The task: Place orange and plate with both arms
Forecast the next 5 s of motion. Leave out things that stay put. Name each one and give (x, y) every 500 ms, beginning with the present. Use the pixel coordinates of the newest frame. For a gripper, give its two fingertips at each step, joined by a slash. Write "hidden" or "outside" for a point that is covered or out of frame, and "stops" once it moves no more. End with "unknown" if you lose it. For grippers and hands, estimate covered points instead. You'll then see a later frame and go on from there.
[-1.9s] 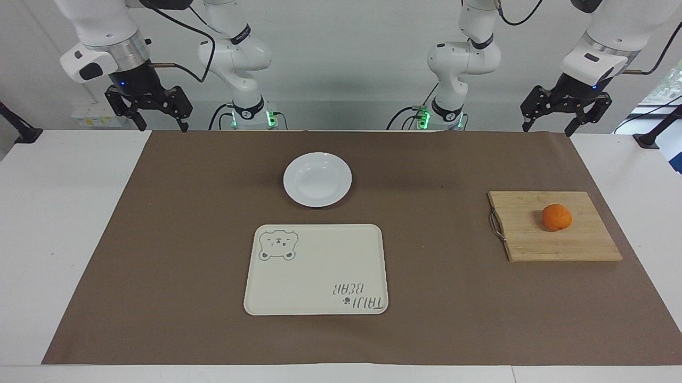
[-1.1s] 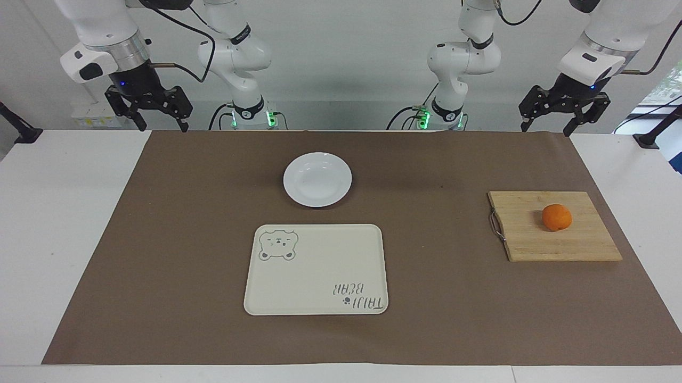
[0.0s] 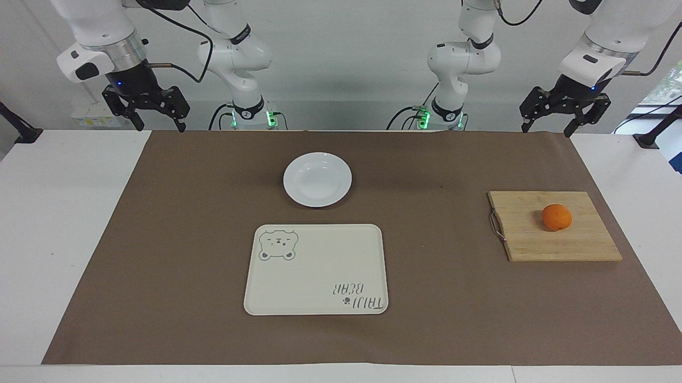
orange: (556, 217) (556, 217) (556, 217) (556, 217) (556, 217) (557, 218) (559, 219) (565, 222) (511, 229) (428, 215) (353, 185)
robot's left gripper: (528, 129)/(567, 133) (535, 133)/(574, 136) (551, 149)/(589, 153) (560, 177)/(596, 182) (557, 205)/(589, 209) (545, 214)/(575, 218) (547, 217)/(573, 220) (553, 221)/(579, 224) (503, 226)/(529, 233) (409, 211)/(433, 219) (339, 181)/(361, 188)

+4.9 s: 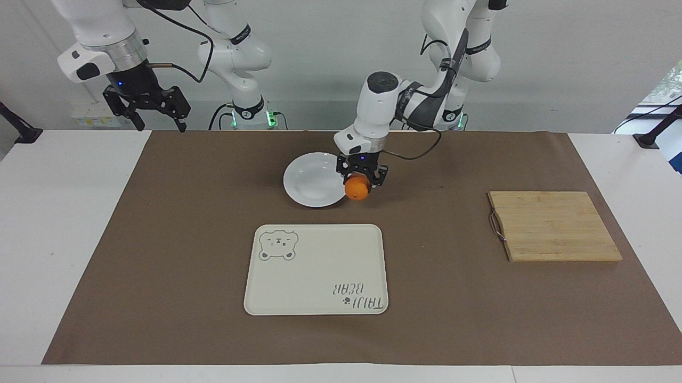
orange: (357, 187) (333, 174) (322, 173) stops
robot's left gripper: (346, 185)/(368, 192) (316, 165)/(336, 173) (310, 167)/(331, 175) (315, 171)/(341, 180) (365, 184)/(393, 192) (466, 200)/(500, 208) (513, 174)/(553, 181) (529, 151)/(570, 158) (528, 145)/(570, 152) stops
robot's right gripper: (143, 128)/(182, 129) (146, 128)/(185, 129) (168, 135)/(204, 133) (191, 150)/(223, 145) (220, 163)/(246, 155) (235, 172)/(258, 163) (252, 175)/(271, 164) (264, 176)/(280, 163) (275, 180)/(289, 166) (288, 180)/(300, 165) (294, 178)/(302, 170)

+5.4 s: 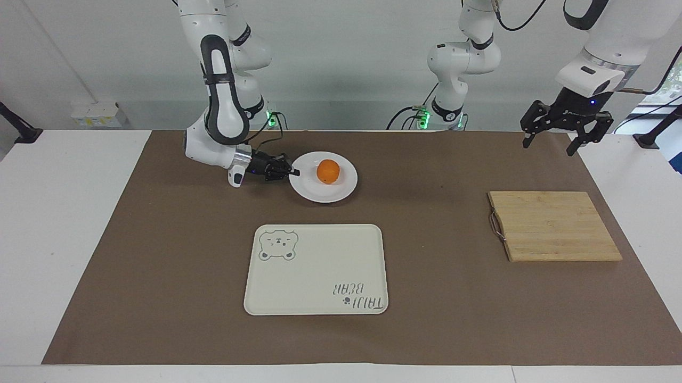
orange: (328, 171) (340, 165) (333, 166) (331, 195) (337, 226) (348, 255) (346, 272) (346, 265) (345, 261) stops
white plate: (323, 177) (326, 171) (322, 171) (318, 200) (321, 231) (332, 259) (331, 276) (329, 270) stops
robot's right gripper: (298, 175)/(299, 174) (301, 170)/(301, 170) (297, 170)/(297, 169) (290, 194)/(291, 194) (289, 222)/(290, 221) (301, 248)/(302, 248) (300, 264)/(301, 264) (299, 258)/(300, 258) (295, 257)/(300, 255) (271, 258)/(292, 251) (241, 253)/(268, 244)

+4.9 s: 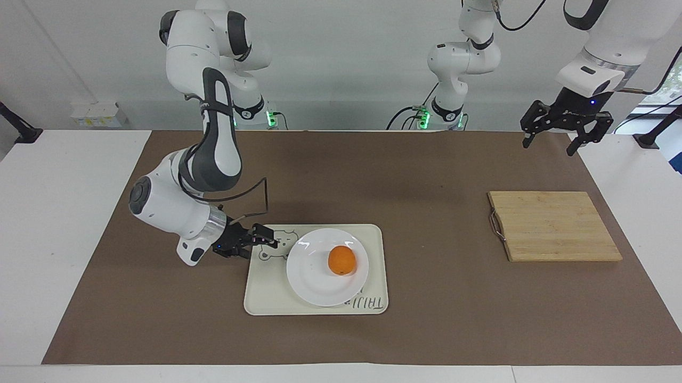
robot's right gripper: (248, 255)/(274, 245) (201, 231)/(237, 225) (177, 184)/(214, 184) (162, 155)/(198, 156) (157, 153)/(193, 155) (147, 126)/(186, 127) stops

